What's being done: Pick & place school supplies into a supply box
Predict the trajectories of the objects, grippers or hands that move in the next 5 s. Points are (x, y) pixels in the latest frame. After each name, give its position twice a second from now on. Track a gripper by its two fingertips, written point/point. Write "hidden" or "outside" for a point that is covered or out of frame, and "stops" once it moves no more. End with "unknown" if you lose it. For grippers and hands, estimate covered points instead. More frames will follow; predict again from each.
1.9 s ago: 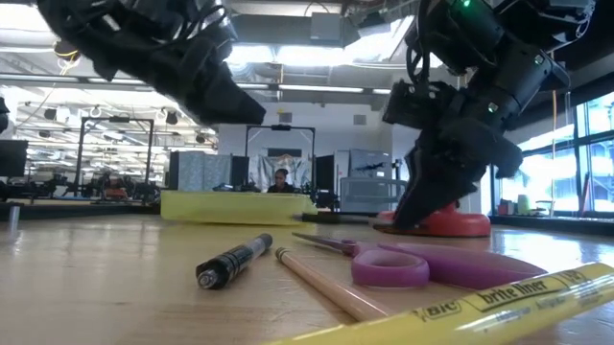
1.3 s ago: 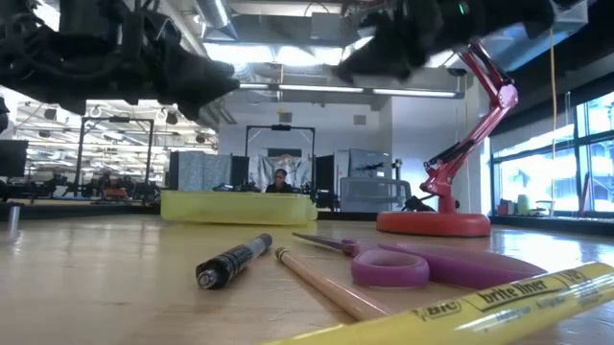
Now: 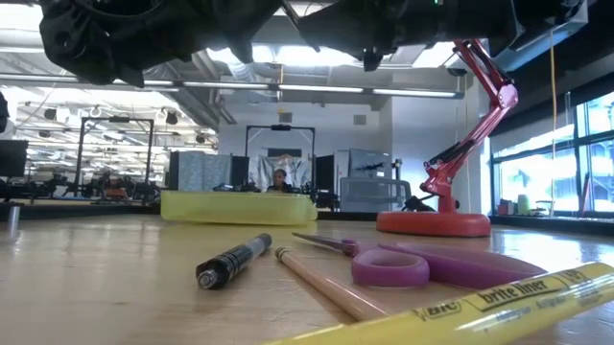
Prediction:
slim dark pen: (296, 19) (295, 39) (265, 117) (251, 155) (240, 187) (233, 200) (224, 217) stops
purple scissors: (418, 262) (418, 262) (418, 262) (418, 262) (418, 262) (418, 262) (418, 262) (411, 259) (397, 255) (391, 253) (389, 253)
robot's left gripper: outside (289, 17)/(288, 16) (272, 114)/(272, 113) (246, 166)/(246, 166) (226, 198)/(226, 198) (228, 199)/(228, 199) (254, 168)/(253, 166) (264, 97)/(263, 91) (247, 108)/(245, 101) stops
robot's right gripper: (299, 28)/(301, 33) (316, 83)/(320, 92) (355, 96)/(351, 116) (382, 103)/(376, 130) (412, 93)/(414, 122) (420, 135)/(432, 168) (387, 172)/(417, 193) (398, 261)/(434, 264) (391, 259)/(420, 262) (377, 256)/(409, 259) (377, 257)/(411, 260)

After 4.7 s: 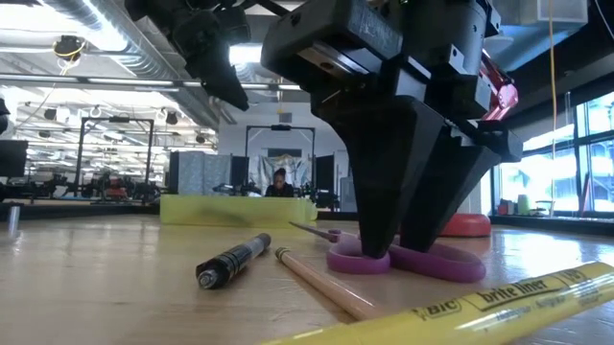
purple scissors: (390, 253) (388, 253) (386, 254) (386, 254) (386, 255) (386, 255) (381, 252) (381, 253) (388, 255) (381, 254) (369, 248)
black and silver pen: (234, 261) (234, 261) (234, 261) (234, 261) (234, 261) (234, 261) (236, 262) (236, 263) (236, 263) (235, 267) (258, 262)
robot's left gripper: (247, 109)/(245, 102) (247, 109)/(245, 102) (247, 109)/(245, 102) (247, 109)/(245, 102) (247, 108)/(245, 102) (247, 108)/(245, 102) (247, 108)/(245, 102) (247, 108)/(245, 102) (247, 109)/(245, 102) (247, 109)/(245, 103) (251, 90)/(249, 81)
robot's right gripper: (377, 256)/(410, 260) (374, 256)/(408, 261) (371, 251)/(405, 256) (375, 251)/(407, 258) (370, 248)/(415, 258) (349, 248)/(410, 258) (367, 251)/(422, 257) (365, 252)/(420, 259) (394, 261)/(429, 264) (416, 293)/(433, 290) (421, 263)/(425, 259)

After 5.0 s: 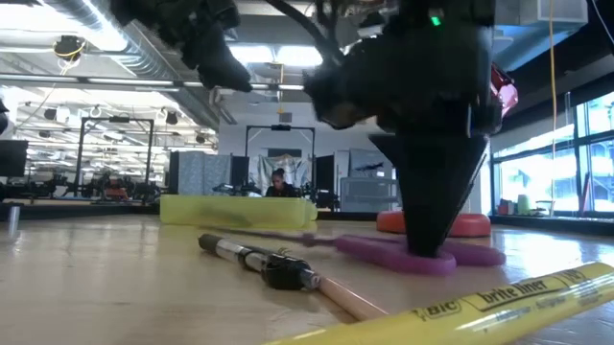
purple scissors: (369, 248) (313, 205) (257, 161) (260, 62) (267, 9) (262, 4) (261, 5) (253, 4) (257, 24) (265, 97) (245, 166)
robot's left gripper: (251, 90)/(249, 81) (224, 54)/(213, 42) (192, 51)/(172, 37) (191, 52)/(171, 38) (205, 13)/outside outside outside outside outside (270, 111)/(269, 110) (228, 175)/(228, 176)
robot's right gripper: (421, 263)/(425, 259) (383, 174)/(387, 171) (308, 167)/(313, 168) (283, 112)/(284, 122) outside outside outside outside (272, 40)/(258, 85) (284, 149)/(289, 175) (298, 176)/(304, 196)

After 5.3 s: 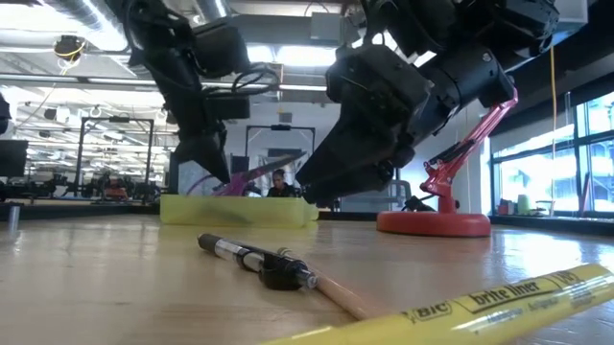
purple scissors: (242, 178) (230, 186) (223, 191) (224, 212) (224, 213) (224, 213) (224, 213) (224, 213) (224, 213) hidden hidden
black and silver pen: (257, 262) (257, 262) (257, 262) (257, 262) (257, 262) (257, 262) (257, 262) (257, 262) (257, 262) (257, 262) (256, 237)
pale pink pencil: (334, 290) (334, 290) (334, 290) (334, 290) (334, 290) (334, 290) (334, 290) (334, 290) (334, 290) (334, 290) (353, 289)
robot's left gripper: (227, 179)/(227, 180) (222, 182)/(220, 186) (226, 182)/(224, 185) (229, 185)/(225, 190) (236, 163)/(231, 170) (241, 97)/(230, 85) (258, 44)/(238, 24) (254, 42)/(226, 8) (261, 135)/(222, 121) (274, 237)/(233, 242) (249, 269)/(228, 274)
robot's right gripper: (298, 178)/(305, 197) (302, 185)/(309, 202) (306, 191)/(313, 206) (308, 193)/(315, 208) (311, 190)/(315, 208) (325, 209)/(327, 222) (325, 209)/(327, 222) (348, 233)/(347, 240) (353, 237)/(352, 244) stops

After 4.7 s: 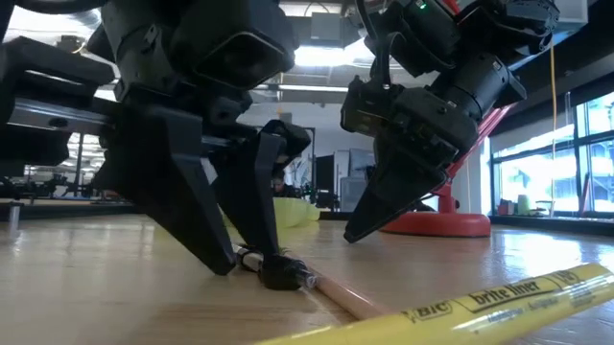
black and silver pen: (257, 262) (255, 221) (254, 180) (253, 155) (254, 192) (253, 204) (248, 207) (240, 210) stops
pale pink pencil: (334, 290) (365, 288) (396, 286) (421, 285) stops
robot's left gripper: (265, 262)/(226, 271) (242, 269)/(235, 270) (239, 140)/(235, 140) (263, 154)/(263, 153) (263, 194)/(262, 194) (268, 207)/(268, 207) (264, 208)/(264, 208) (258, 170)/(259, 168) (255, 120)/(253, 114) (241, 99)/(235, 89) (238, 98)/(232, 89)
robot's right gripper: (354, 238)/(352, 244) (354, 239)/(352, 244) (354, 238)/(351, 244) (352, 237)/(349, 242) (351, 236)/(349, 242) (351, 236)/(349, 242) (351, 236)/(349, 242) (358, 173)/(345, 185) (447, 140)/(377, 150) (446, 179)/(354, 179) (437, 267)/(349, 252)

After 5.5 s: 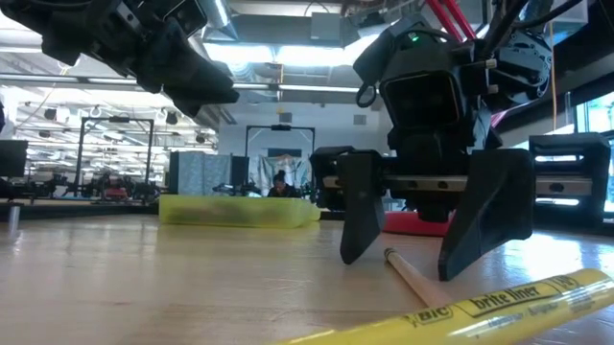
pale pink pencil: (421, 285) (421, 285) (419, 285) (304, 302) (215, 273) (224, 238) stops
yellow BIC highlighter: (451, 324) (451, 324) (451, 324) (187, 308) (69, 273) hidden hidden hidden hidden hidden hidden
robot's right gripper: (438, 275)/(348, 260) (435, 284)/(348, 267) (431, 319)/(378, 308) (392, 313)/(369, 309) (357, 304)/(350, 304) (296, 264)/(296, 261) (298, 270)/(298, 268) (284, 252)/(284, 252) (281, 250)/(283, 249) (283, 254)/(286, 251) (285, 267)/(286, 266)

